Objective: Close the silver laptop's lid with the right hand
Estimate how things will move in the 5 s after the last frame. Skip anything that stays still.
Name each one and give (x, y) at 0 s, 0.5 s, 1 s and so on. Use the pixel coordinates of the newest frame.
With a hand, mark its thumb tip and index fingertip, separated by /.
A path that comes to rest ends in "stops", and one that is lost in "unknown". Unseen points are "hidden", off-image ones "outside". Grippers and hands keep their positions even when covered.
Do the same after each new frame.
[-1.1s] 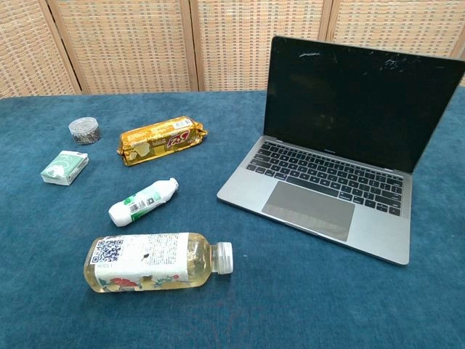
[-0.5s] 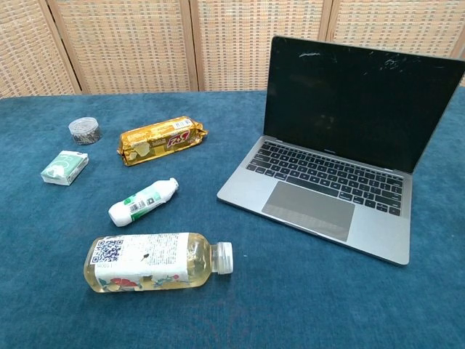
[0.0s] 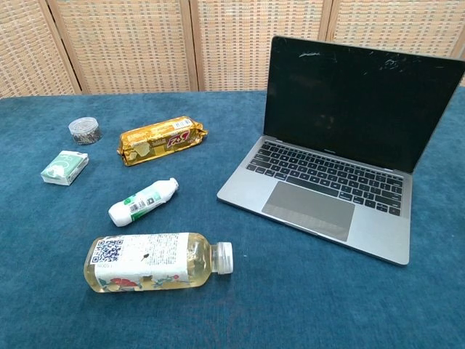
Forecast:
right robot hand: outside outside outside outside outside (447, 45)/(392, 7) (421, 44)/(374, 8) (410, 51)/(368, 12) (399, 57)/(365, 23) (396, 64)/(365, 34) (397, 68)/(367, 47)

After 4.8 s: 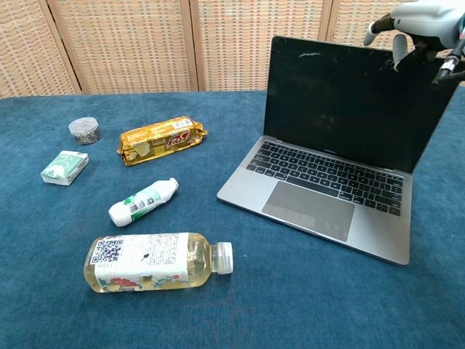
silver laptop: (341, 148) (341, 148) (341, 149) (341, 151) (341, 153) (339, 160) (331, 177) (325, 192) (324, 196) stops
right robot hand: (396, 68)/(365, 44) (397, 68)/(371, 51) (394, 64)/(370, 55) (391, 66)/(369, 60) (390, 70)/(369, 68) (386, 86)/(364, 84) (367, 122)/(346, 120) (363, 161)/(341, 158) (366, 193)/(345, 188) (366, 220)/(346, 215) (366, 223)/(346, 219)

